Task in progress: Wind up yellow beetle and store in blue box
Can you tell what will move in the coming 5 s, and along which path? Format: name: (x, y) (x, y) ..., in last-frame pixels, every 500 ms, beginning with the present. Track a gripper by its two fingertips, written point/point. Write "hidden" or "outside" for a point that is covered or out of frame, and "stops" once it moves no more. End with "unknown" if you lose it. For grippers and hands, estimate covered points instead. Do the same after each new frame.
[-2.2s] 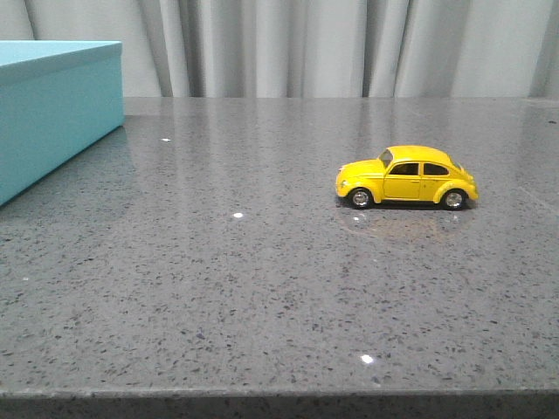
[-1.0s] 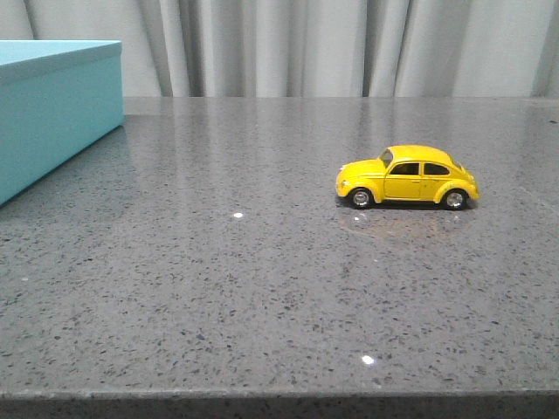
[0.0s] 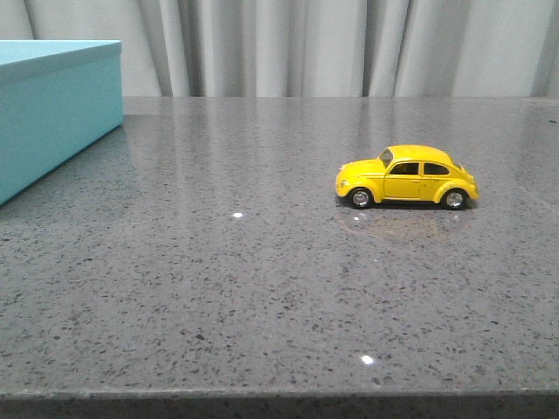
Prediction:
yellow toy beetle car: (407, 177) (407, 177) (407, 177) (407, 177) (407, 177) (407, 177) (407, 177) (406, 177) (404, 177) (428, 178) (460, 179)
right gripper: outside outside outside outside (534, 72)/(557, 77) (453, 102)/(532, 108) (400, 129)/(482, 142) (381, 147)/(463, 161) (382, 159)/(463, 169) (405, 161)/(485, 166) (433, 161)/(515, 164)

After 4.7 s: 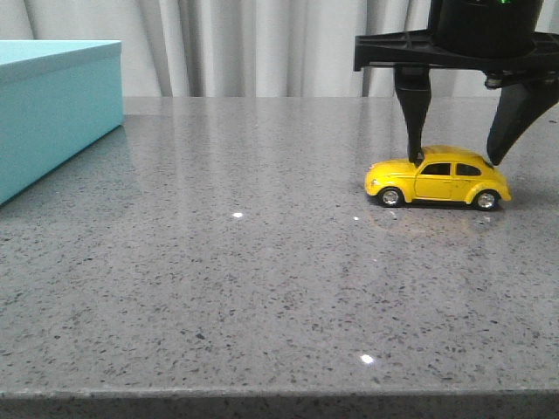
yellow toy beetle car: (438, 178) (474, 180) (527, 182) (474, 178) (261, 162) (127, 150) stops
left gripper: outside outside outside outside outside outside outside (68, 6)/(77, 0) (109, 98)/(113, 76) (127, 141)/(130, 116) (132, 151)/(135, 131)
right gripper: (414, 162)/(494, 165) (446, 161)/(528, 164) (510, 140)/(548, 143) (548, 78)/(557, 81) (548, 5)/(557, 9) outside outside outside outside outside outside

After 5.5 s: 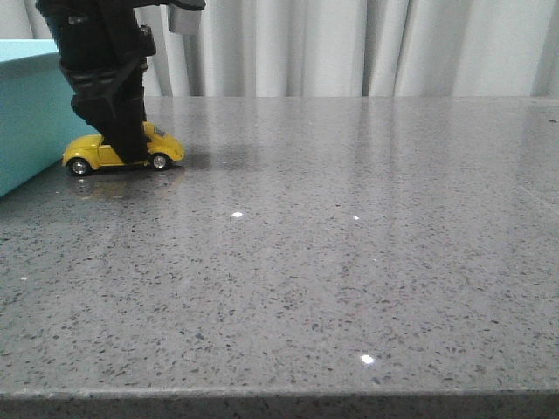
yellow toy beetle car: (123, 148) (141, 21) hidden hidden hidden hidden hidden hidden hidden hidden hidden
left gripper: (136, 161)/(140, 147) (155, 28)/(157, 17) outside (4, 80)/(0, 79) (1, 117)/(0, 117) (0, 125)/(0, 127) outside outside outside outside outside

